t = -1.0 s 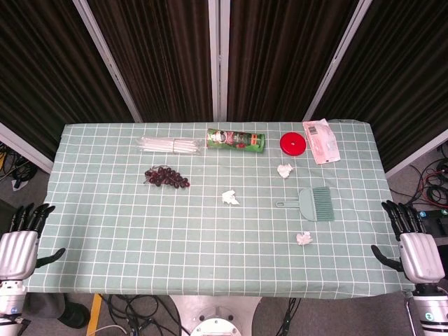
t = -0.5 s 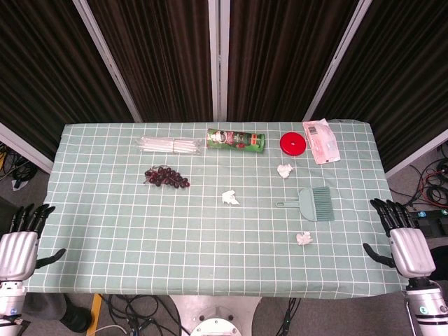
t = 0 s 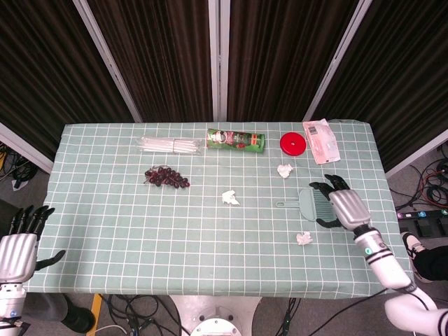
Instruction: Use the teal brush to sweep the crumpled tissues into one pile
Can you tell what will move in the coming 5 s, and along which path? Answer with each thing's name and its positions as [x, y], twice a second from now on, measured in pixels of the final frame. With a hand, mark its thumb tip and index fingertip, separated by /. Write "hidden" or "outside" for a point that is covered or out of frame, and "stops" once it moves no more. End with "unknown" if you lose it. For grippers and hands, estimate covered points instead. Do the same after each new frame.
teal brush: [311, 204] [311, 204] [311, 204] [311, 204] [315, 194] [304, 179] [280, 177] [263, 185] [265, 183] [261, 181] [241, 196]
right robot hand: [317, 220]/[309, 184] [291, 213]/[286, 195] [290, 210]/[286, 197] [288, 209]/[284, 200] [294, 197]/[291, 188] [285, 180]/[282, 170] [263, 178]/[259, 169] [247, 187]/[243, 178] [250, 186]/[246, 177] [245, 183]/[242, 174] [224, 200]/[220, 191]

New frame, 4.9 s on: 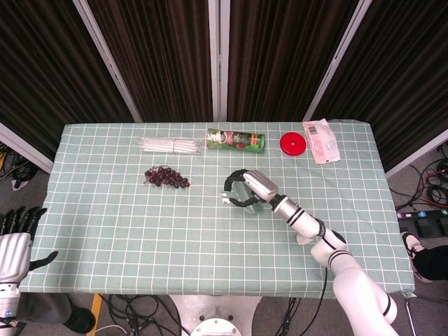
teal brush: [246, 195] [218, 200] [225, 207] [286, 220] [305, 229] [285, 226] [249, 214] [227, 205] [216, 202] [251, 188] [307, 202]
crumpled white tissue: [230, 197] hidden [202, 210] stops
crumpled white tissue: [304, 238] hidden hidden [304, 238] hidden hidden hidden hidden hidden [231, 213] [231, 213]
left robot hand: [57, 252]/[47, 209] [55, 253]/[42, 210] [57, 252]/[45, 209] [63, 245]/[53, 202] [66, 244]/[57, 200] [65, 245]/[56, 202] [64, 246]/[54, 203] [64, 246]/[53, 203] [64, 246]/[55, 203] [64, 246]/[53, 203] [66, 245]/[57, 202]
right robot hand: [230, 199]/[225, 190] [202, 204]/[197, 195] [214, 216]/[207, 208] [273, 222]/[270, 212] [291, 227]/[290, 217] [271, 222]/[270, 213] [233, 210]/[232, 200] [211, 204]/[209, 195] [199, 202]/[197, 192] [234, 189]/[232, 179] [286, 206]/[283, 197]

